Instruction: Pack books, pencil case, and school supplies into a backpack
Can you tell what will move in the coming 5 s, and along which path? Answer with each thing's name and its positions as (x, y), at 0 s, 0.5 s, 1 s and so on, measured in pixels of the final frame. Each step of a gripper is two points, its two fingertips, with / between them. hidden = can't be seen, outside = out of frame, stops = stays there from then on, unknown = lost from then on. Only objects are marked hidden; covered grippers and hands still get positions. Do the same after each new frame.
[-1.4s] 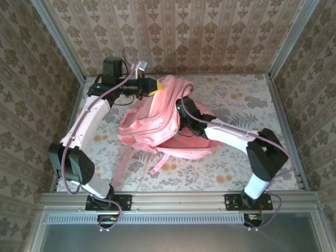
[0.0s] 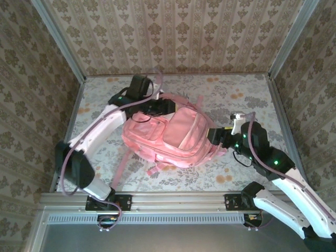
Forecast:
pink backpack: (170, 131) (170, 131) (168, 126) (161, 117) stops
robot's left gripper: (165, 108)/(171, 108) (132, 141)/(141, 137) (128, 153)/(137, 149) (127, 156)/(136, 151) (113, 146)/(121, 140) (109, 146)/(117, 139) (110, 146)/(117, 139) (111, 148)/(119, 141) (112, 153)/(121, 145) (115, 154)/(124, 146) (116, 148)/(124, 141)
robot's right gripper: (209, 129)/(222, 128) (188, 159)/(200, 154) (186, 152)/(196, 150) (176, 143)/(187, 137) (157, 161)/(167, 154) (151, 154)/(161, 150) (149, 153)/(160, 150) (156, 149)/(157, 149) (161, 152)/(161, 152) (166, 151)/(166, 151) (166, 153)/(166, 153)

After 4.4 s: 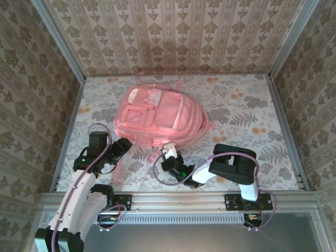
robot's left gripper: (114, 153)/(123, 145) (116, 150)/(124, 142) (119, 142)/(123, 139) (120, 140)/(120, 139) (120, 139)/(120, 139) (120, 137)/(120, 137) (118, 119)/(126, 115) (124, 138)/(132, 132) (135, 134)/(141, 129) (140, 135)/(146, 130) (144, 129)/(144, 129)
robot's right gripper: (165, 151)/(165, 151) (166, 153)/(166, 153) (167, 153)/(168, 153) (170, 150)/(171, 150) (182, 148)/(182, 148) (189, 147)/(189, 147) (173, 156)/(173, 156) (163, 157)/(163, 156) (162, 156)/(162, 156) (162, 156)/(162, 156) (167, 155)/(167, 155)

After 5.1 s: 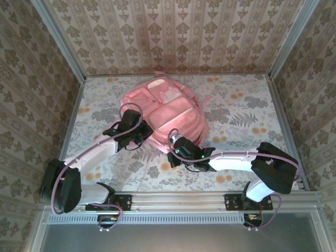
robot's left gripper: (144, 129)/(144, 129) (143, 129)/(143, 129) (140, 130)/(141, 129) (127, 140)/(134, 135) (137, 149)/(145, 143) (138, 148)/(146, 142) (139, 148)/(146, 142) (135, 153)/(143, 147) (137, 150)/(142, 144) (138, 149)/(144, 142) (146, 141)/(151, 135)
robot's right gripper: (168, 155)/(169, 155) (176, 155)/(177, 154) (179, 156)/(179, 156) (170, 160)/(170, 160) (173, 158)/(173, 158) (171, 157)/(173, 157) (170, 155)/(170, 155) (174, 154)/(174, 154) (174, 155)/(175, 155) (172, 157)/(172, 157) (172, 157)/(172, 157)

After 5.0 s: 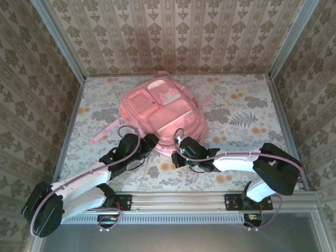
pink backpack: (164, 115) (164, 115) (165, 114) (164, 114) (163, 115) (159, 120) (158, 120) stops
robot's left gripper: (146, 141)/(152, 135) (149, 141)/(155, 135) (152, 136)/(152, 135) (149, 136)/(150, 136) (146, 136)/(146, 136) (122, 140)/(130, 135) (126, 157)/(133, 149) (134, 148)/(137, 144) (135, 145)/(135, 145) stops
robot's right gripper: (172, 157)/(172, 157) (172, 157)/(172, 157) (174, 156)/(175, 156) (178, 154)/(178, 154) (177, 155)/(178, 154) (164, 161)/(164, 160) (154, 163)/(155, 163) (154, 163)/(155, 163) (157, 162)/(158, 162) (164, 161)/(164, 161) (173, 158)/(173, 158)

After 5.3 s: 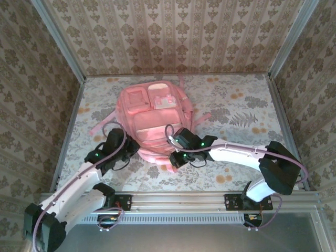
pink backpack: (155, 121) (151, 120) (151, 120) (151, 120) (151, 120) (151, 120) (150, 120) (148, 118) (145, 117) stops
robot's left gripper: (129, 143)/(129, 143) (111, 145)/(119, 139) (119, 158)/(125, 150) (123, 151)/(128, 145) (125, 150)/(125, 150) (125, 150)/(125, 150) (124, 149)/(124, 149) (112, 146)/(117, 142) (111, 155)/(118, 148) (113, 155)/(119, 148) (114, 156)/(121, 149)
robot's right gripper: (171, 161)/(171, 161) (145, 162)/(146, 162) (144, 159)/(144, 159) (144, 160)/(144, 159) (147, 160)/(147, 160) (155, 158)/(155, 157) (166, 154)/(166, 154) (153, 154)/(153, 154) (144, 154)/(145, 154) (142, 160)/(147, 159) (143, 160)/(143, 160)

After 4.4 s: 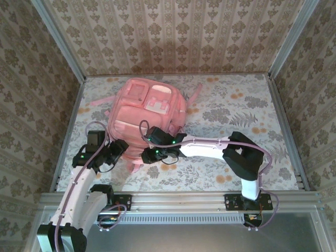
pink backpack: (145, 117) (145, 117) (145, 117) (145, 117) (145, 116) (145, 115) (145, 115) (145, 115) (146, 115) (147, 116) (155, 118)
robot's left gripper: (113, 155)/(119, 148) (113, 156)/(120, 149) (119, 156)/(127, 149) (122, 153)/(123, 152) (122, 149)/(122, 149) (121, 148)/(121, 148) (120, 148)/(120, 148) (120, 148)/(120, 148) (120, 148)/(120, 148) (124, 147)/(124, 147) (127, 147)/(134, 143)
robot's right gripper: (143, 159)/(145, 158) (142, 160)/(144, 159) (143, 159)/(143, 159) (143, 158)/(144, 158) (147, 157)/(147, 157) (154, 154)/(154, 154) (162, 149)/(162, 149) (171, 144)/(172, 144) (179, 139)/(179, 139) (184, 134)/(185, 134) (194, 127)/(195, 127)

